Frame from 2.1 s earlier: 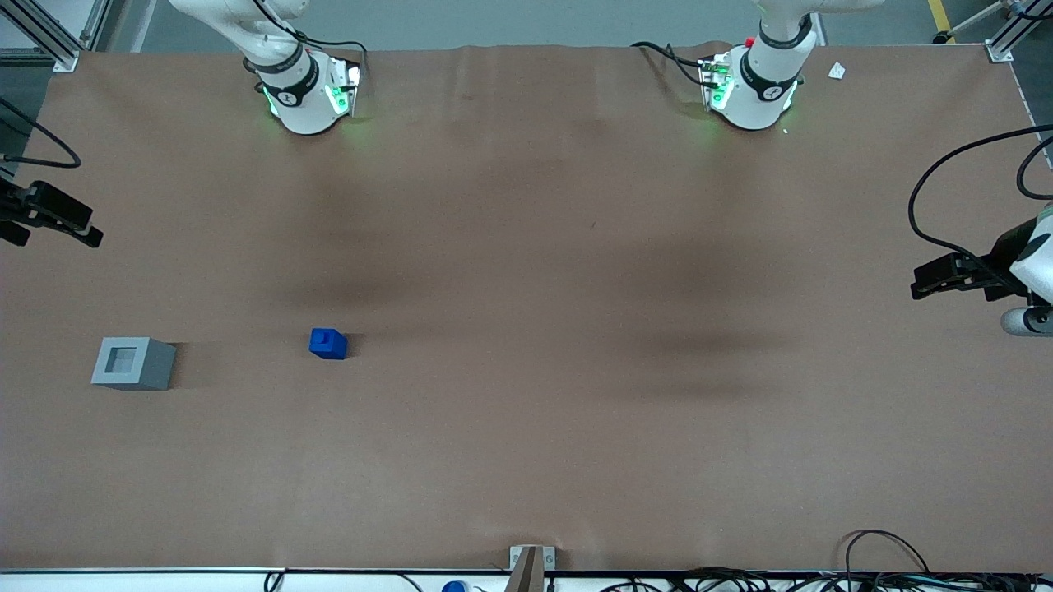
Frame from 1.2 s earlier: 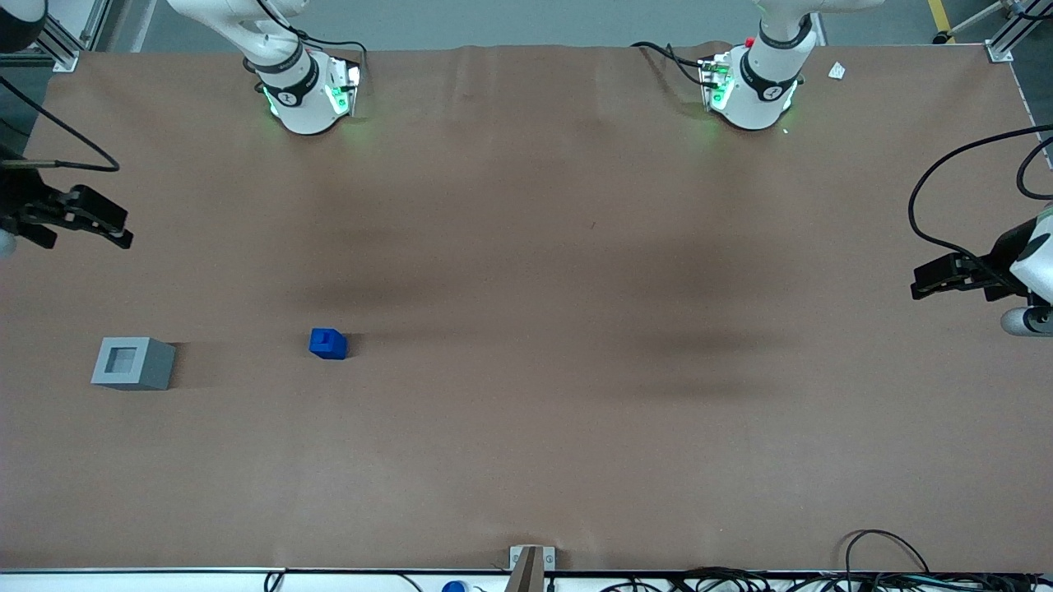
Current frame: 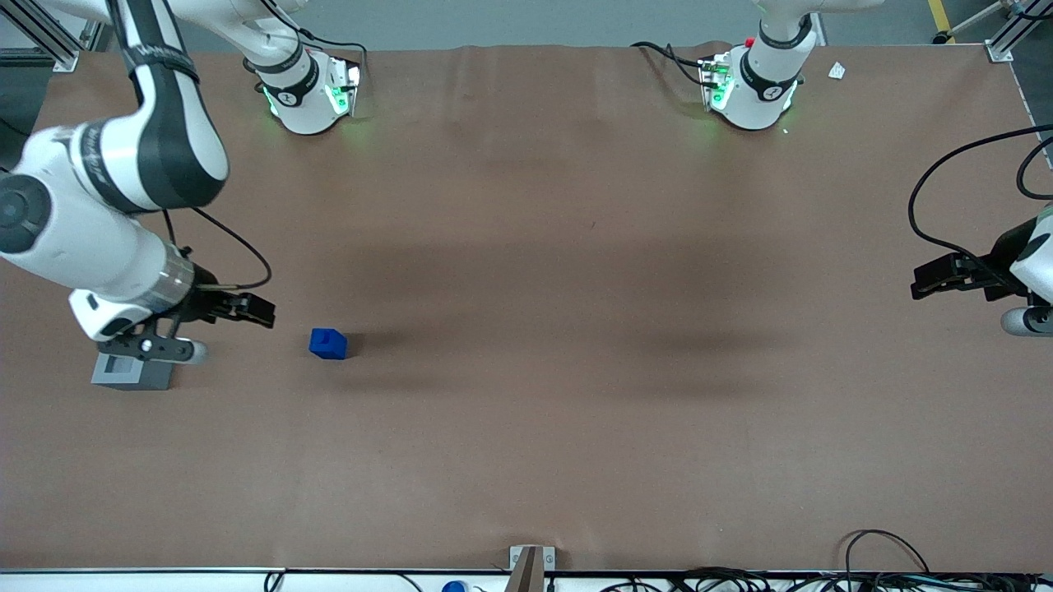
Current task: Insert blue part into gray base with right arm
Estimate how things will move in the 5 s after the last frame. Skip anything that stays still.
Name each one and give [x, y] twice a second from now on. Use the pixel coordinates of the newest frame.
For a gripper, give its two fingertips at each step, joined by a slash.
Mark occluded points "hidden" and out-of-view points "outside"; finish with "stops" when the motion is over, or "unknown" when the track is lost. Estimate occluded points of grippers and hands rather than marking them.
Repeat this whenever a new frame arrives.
blue part: [329, 344] [329, 344] [329, 344] [329, 344] [329, 344] [328, 344] [304, 349] [266, 355] [197, 360] [153, 357] [133, 357]
gripper: [218, 318]/[270, 322] [258, 342]/[307, 346] [288, 349]/[332, 352] [298, 350]/[341, 354] [308, 348]/[343, 351] [312, 346]/[335, 348] [302, 348]/[325, 350] [244, 358]/[270, 362] [171, 363]/[197, 365] [122, 360]/[149, 361] [108, 362]/[135, 362]

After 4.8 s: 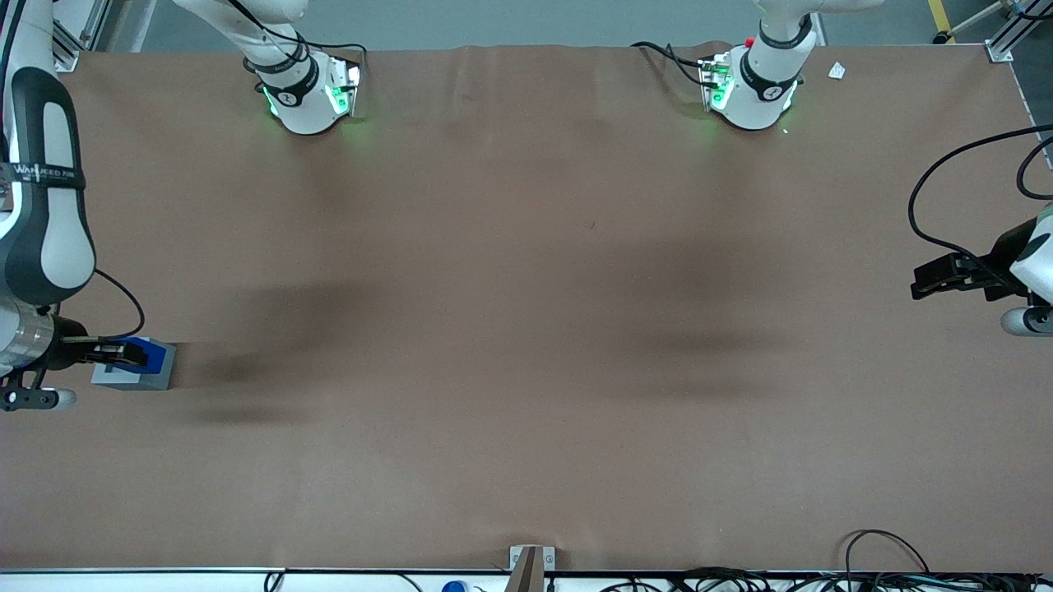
blue part: [143, 357] [117, 357] [110, 357] [103, 357] [101, 357] [105, 358] stops
gripper: [117, 360]/[144, 361] [92, 361]/[119, 361] [87, 359]/[113, 360] [78, 362]/[104, 363] [77, 362]/[103, 363] [81, 363]/[106, 363] [86, 361]/[111, 361] [89, 359]/[114, 359] [90, 360]/[115, 360] [94, 361]/[118, 362] [80, 362]/[121, 363]

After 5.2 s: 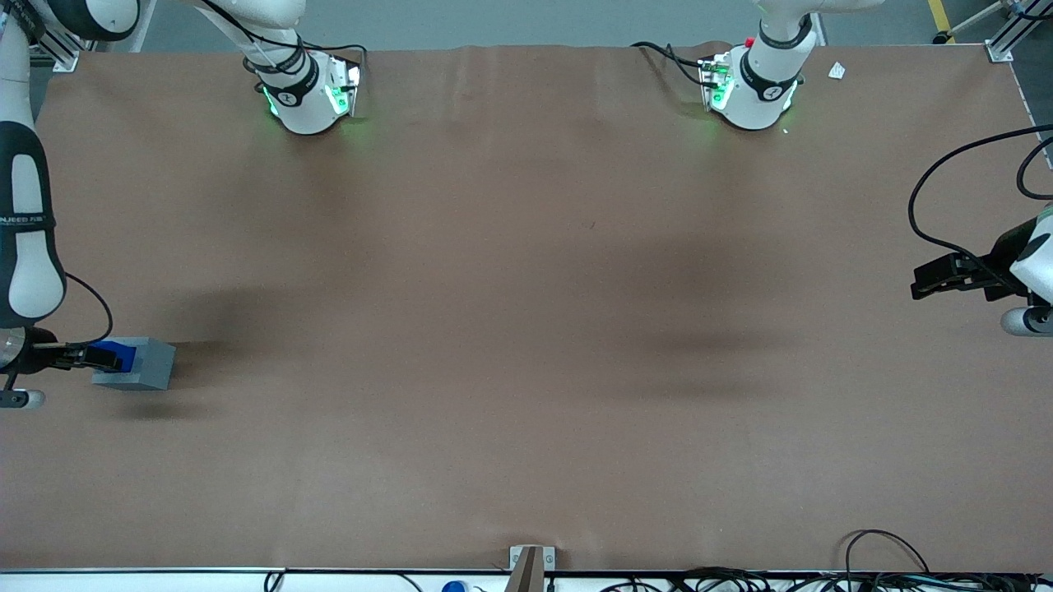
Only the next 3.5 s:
gripper: [72, 366]/[118, 366] [53, 362]/[105, 361] [49, 335]/[110, 333] [59, 267]/[122, 264] [49, 231]/[115, 228] [46, 221]/[111, 221] [29, 218]/[97, 219] [43, 215]/[106, 218]

